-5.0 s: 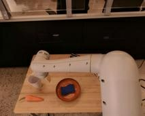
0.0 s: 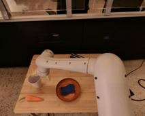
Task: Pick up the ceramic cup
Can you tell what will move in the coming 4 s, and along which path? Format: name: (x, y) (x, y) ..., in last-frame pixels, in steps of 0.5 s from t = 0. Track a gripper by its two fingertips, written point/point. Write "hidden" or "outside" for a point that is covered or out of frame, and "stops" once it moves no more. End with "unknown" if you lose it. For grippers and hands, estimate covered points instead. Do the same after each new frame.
white ceramic cup: (35, 81) (35, 81) (35, 81) (35, 81) (35, 79) (36, 78) (37, 76) (37, 74) (38, 72)
robot gripper: (34, 78)/(49, 81) (33, 78)/(49, 81) (33, 77)/(48, 81) (34, 78)/(46, 81) (38, 80)/(41, 80) (39, 77)/(41, 78) (40, 76)/(42, 76) (40, 73)/(43, 74) (41, 71)/(43, 72)

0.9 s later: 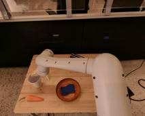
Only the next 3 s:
white ceramic cup: (35, 81) (35, 81) (35, 80) (36, 78) (37, 76) (37, 74) (38, 72)
robot gripper: (33, 77)/(49, 81) (34, 78)/(47, 81) (38, 79)/(42, 80) (39, 78)/(41, 78) (39, 76)/(42, 76) (40, 74)/(43, 74) (41, 71)/(43, 72)

